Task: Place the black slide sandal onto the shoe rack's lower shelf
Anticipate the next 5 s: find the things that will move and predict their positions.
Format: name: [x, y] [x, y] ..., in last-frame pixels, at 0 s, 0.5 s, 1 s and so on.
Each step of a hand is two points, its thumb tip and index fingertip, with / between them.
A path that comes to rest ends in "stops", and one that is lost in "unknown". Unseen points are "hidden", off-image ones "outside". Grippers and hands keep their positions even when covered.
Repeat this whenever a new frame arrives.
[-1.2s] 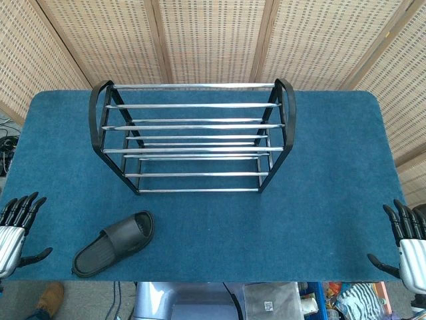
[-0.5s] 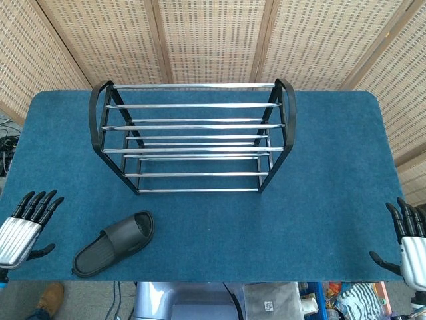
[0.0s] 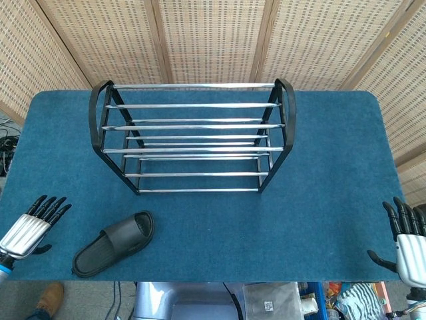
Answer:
black slide sandal: [114, 243] [114, 243] [123, 241] [130, 240] [134, 239] [134, 239] [134, 239] [132, 242] [134, 242] [140, 242] [152, 227]
left robot hand: [51, 246]/[71, 205] [74, 248]/[92, 210] [95, 256]/[119, 224] [121, 264]/[147, 241] [136, 269]/[163, 254] [139, 269]/[165, 260] [140, 269]/[164, 262] [142, 270]/[160, 266] [143, 272]/[158, 272] [144, 277]/[158, 280] [152, 265]/[165, 269]
right robot hand: [368, 251]/[383, 203] [369, 251]/[386, 202] [370, 251]/[388, 202] [373, 251]/[391, 202] [377, 250]/[397, 201] [380, 250]/[402, 201] stops

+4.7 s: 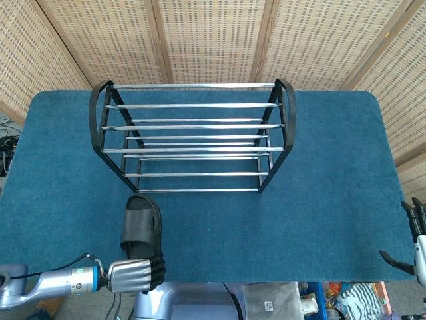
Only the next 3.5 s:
black slide sandal: [142, 241] [158, 217] [160, 196] [160, 179] [160, 173] [166, 172] stops
left robot hand: [145, 280]/[159, 283] [157, 255]/[168, 259] [161, 230]/[173, 234] [162, 210]/[174, 213] [163, 205]/[178, 207] [165, 208]/[186, 213] [146, 235]/[171, 242] [106, 238]/[136, 221]
right robot hand: [380, 251]/[401, 202] [383, 249]/[405, 200] [388, 244]/[412, 197] [391, 240]/[417, 195] [392, 240]/[418, 195] [392, 240]/[418, 195] [389, 243]/[414, 197] [384, 248]/[409, 199]

